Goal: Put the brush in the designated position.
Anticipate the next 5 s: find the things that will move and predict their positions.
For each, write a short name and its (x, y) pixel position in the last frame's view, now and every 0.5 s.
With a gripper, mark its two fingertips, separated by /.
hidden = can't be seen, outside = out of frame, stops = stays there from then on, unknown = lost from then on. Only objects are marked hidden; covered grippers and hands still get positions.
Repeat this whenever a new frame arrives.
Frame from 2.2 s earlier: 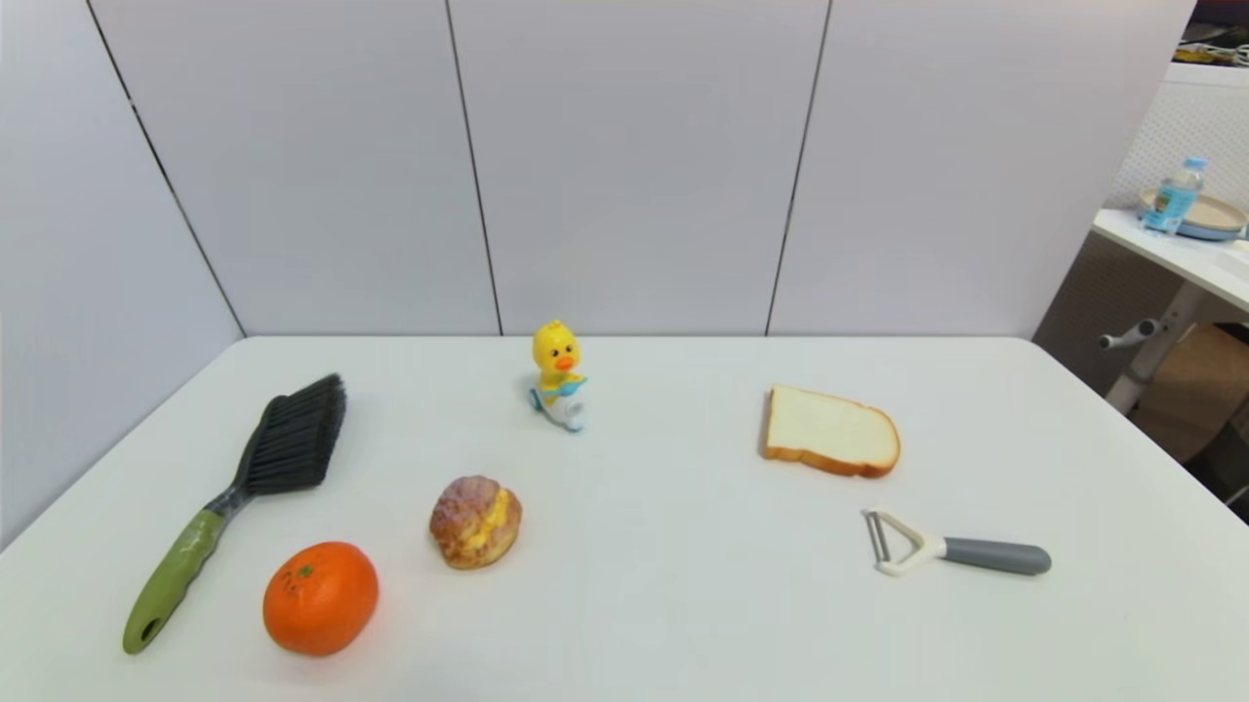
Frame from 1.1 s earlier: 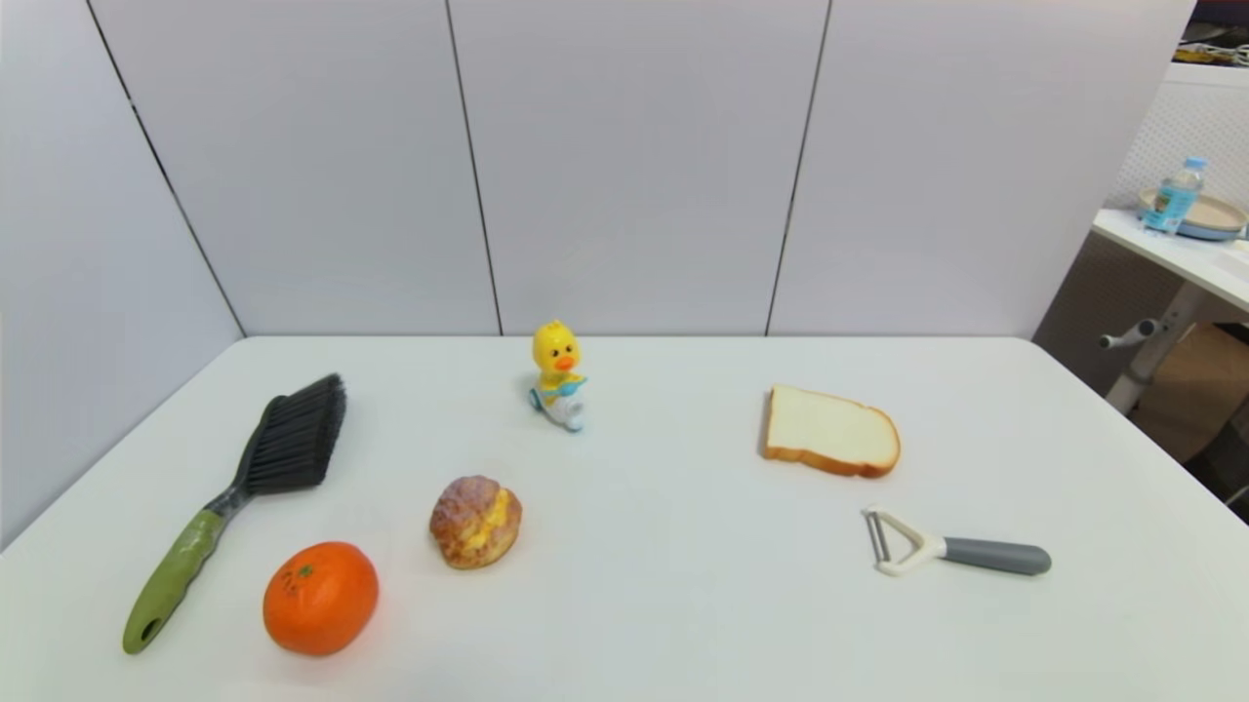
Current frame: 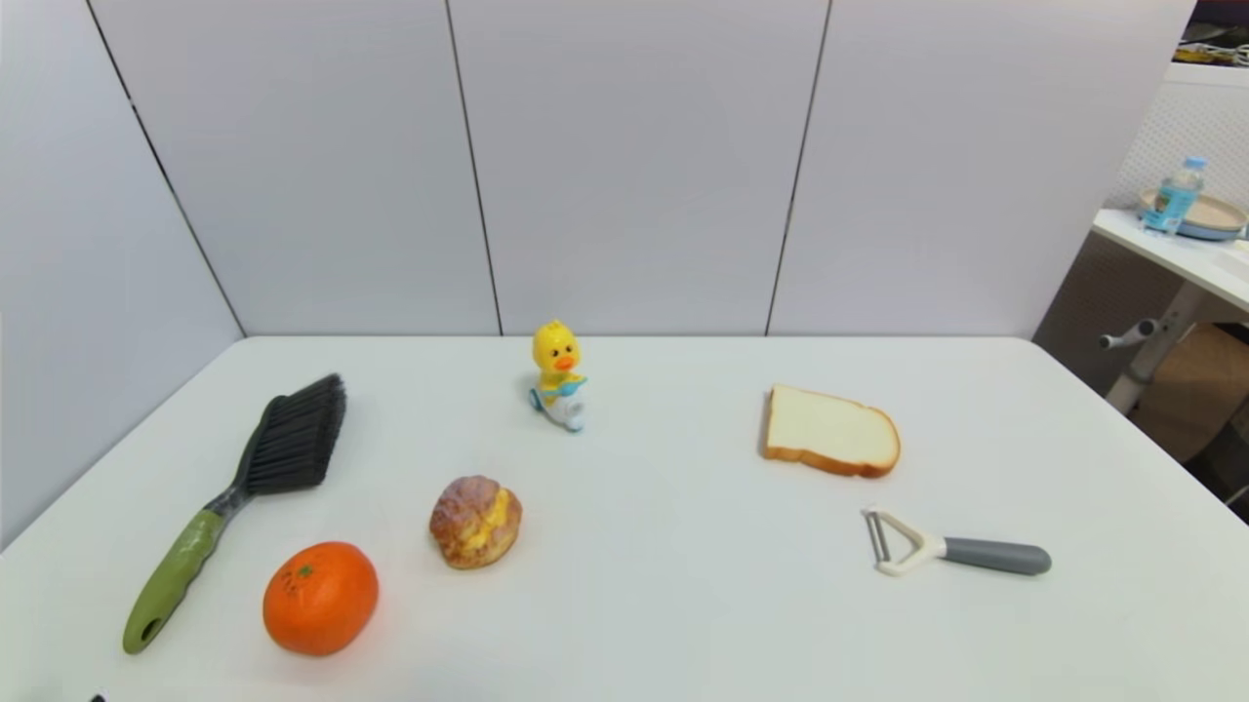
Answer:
robot's left gripper: outside/(99, 697) outside/(54, 372) (45, 228)/(186, 219) (71, 306)/(184, 328) (88, 430)/(167, 467) (123, 478)/(201, 514) (152, 498)/(245, 521) (175, 506)/(276, 516) (158, 512)/(261, 513) (161, 517)/(257, 523) (163, 523)/(258, 532)

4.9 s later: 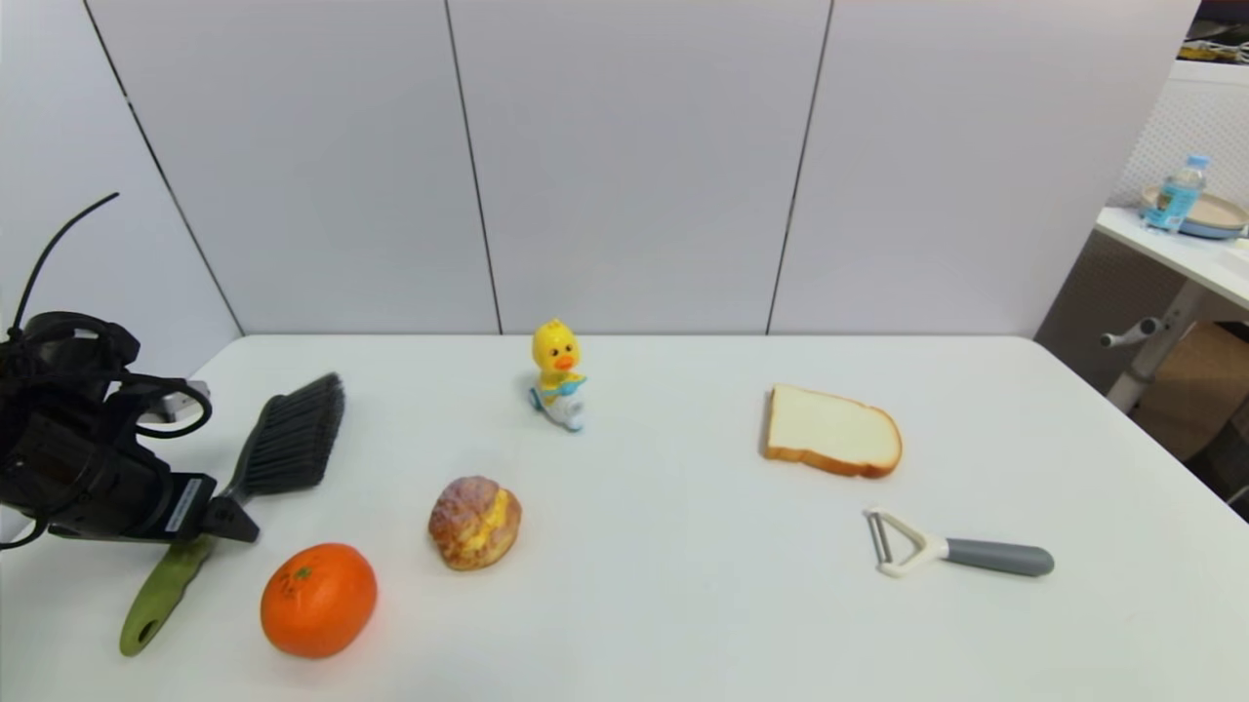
green-handled brush with dark bristles: (244, 493) (244, 493) (244, 493) (243, 493) (242, 493) (234, 450) (225, 396) (216, 283) (207, 170) (364, 231) (466, 335)
robot's left gripper: (163, 523)/(258, 531) (162, 525)/(257, 533) (172, 523)/(265, 530) (181, 523)/(262, 529) (215, 521)/(231, 522) (214, 504)/(231, 505) (190, 410)/(208, 411) (137, 293)/(158, 296) (153, 189)/(175, 195) (318, 230)/(339, 240) (439, 319)/(463, 326)

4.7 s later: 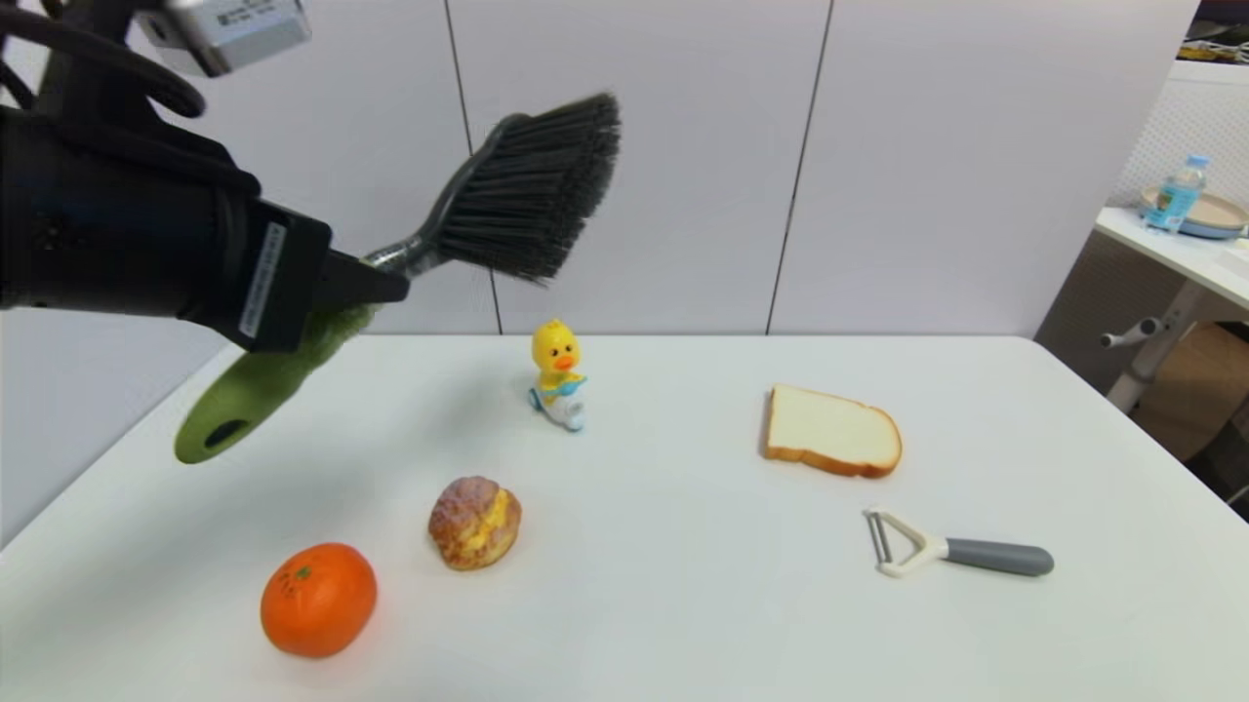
green-handled brush with dark bristles: (424, 259) (488, 373) (546, 451) (605, 527) (617, 565) (607, 545) (606, 533) stops
robot's left gripper: (376, 265)/(397, 275) (458, 362)/(483, 367) (533, 519)/(561, 522) (597, 561)/(622, 564) (618, 571)/(642, 574) (600, 549)/(621, 551) (593, 534)/(614, 536) (600, 543)/(620, 544) (593, 550)/(613, 551) (590, 550)/(616, 552) (567, 541)/(640, 550)

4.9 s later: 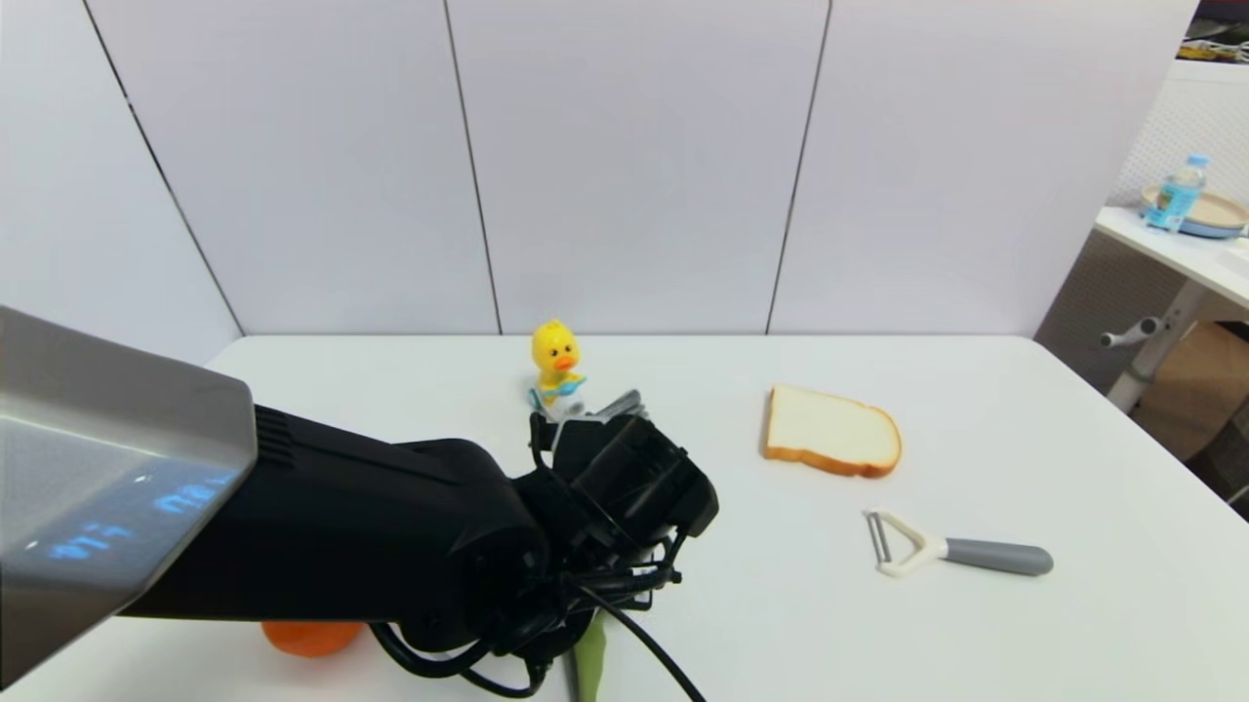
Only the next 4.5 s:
robot's left gripper: (567, 544)/(636, 553) (585, 405)/(690, 413) (304, 61)/(416, 130) (164, 345)/(240, 424) outside/(113, 665) (10, 694)/outside outside outside outside outside

